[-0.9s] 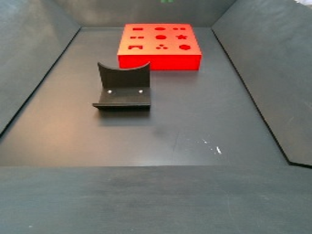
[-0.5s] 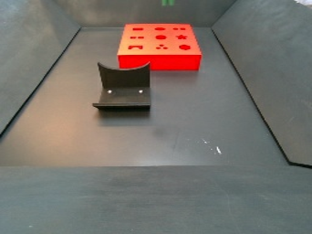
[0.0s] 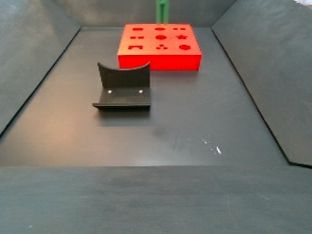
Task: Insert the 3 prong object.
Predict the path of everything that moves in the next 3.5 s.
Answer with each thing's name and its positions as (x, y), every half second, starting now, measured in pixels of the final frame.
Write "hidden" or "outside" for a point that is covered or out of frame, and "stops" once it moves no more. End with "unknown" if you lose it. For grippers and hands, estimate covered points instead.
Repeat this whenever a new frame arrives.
green three-prong peg: (162, 11) (162, 15) (161, 18) (163, 21) (165, 23) stops

